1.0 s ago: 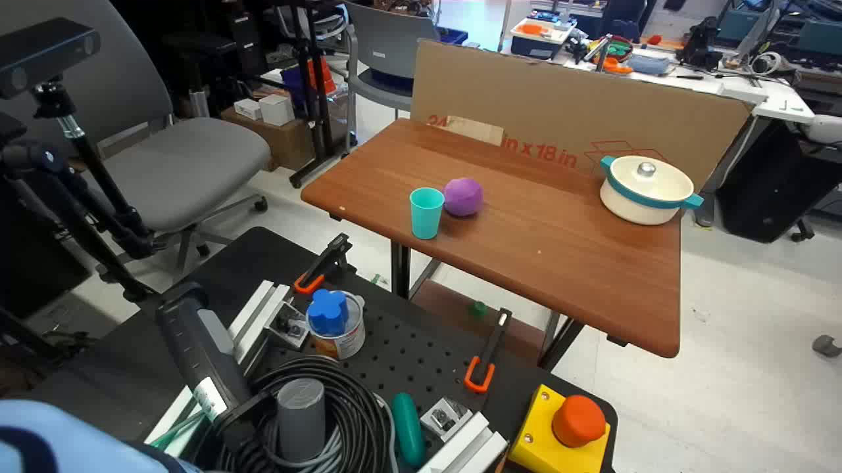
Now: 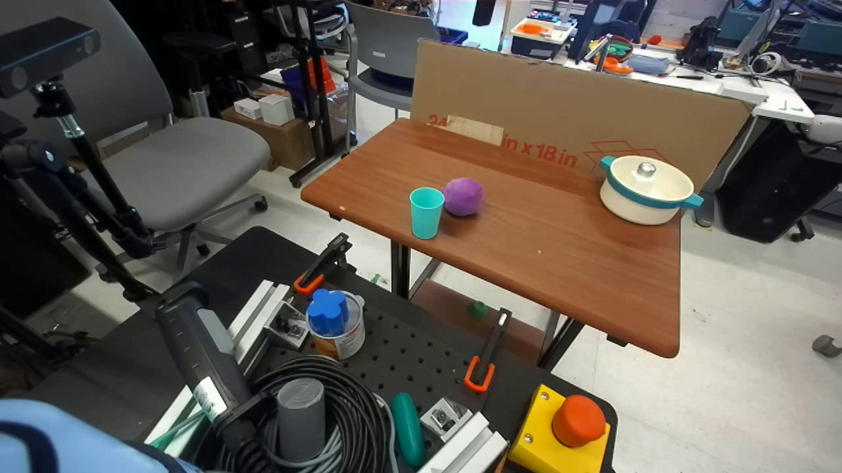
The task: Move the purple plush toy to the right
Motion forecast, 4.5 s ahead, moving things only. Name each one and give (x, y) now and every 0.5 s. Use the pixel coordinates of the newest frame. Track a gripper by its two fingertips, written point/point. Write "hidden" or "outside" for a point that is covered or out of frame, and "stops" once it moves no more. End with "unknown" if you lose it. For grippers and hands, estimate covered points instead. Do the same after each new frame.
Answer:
purple plush toy: (462, 197) (462, 197) (462, 197) (464, 196) (504, 177) (545, 159) (616, 188) (634, 234) (632, 252) (629, 254)
gripper: (571, 59)/(485, 31) (520, 138)/(466, 117) (499, 185)/(455, 167) (489, 198)/(449, 181) (482, 207)/(465, 199) (533, 165)/(524, 160) (628, 197)/(618, 190) (638, 243)/(629, 235) (640, 261)/(629, 252) (655, 256)/(613, 237)

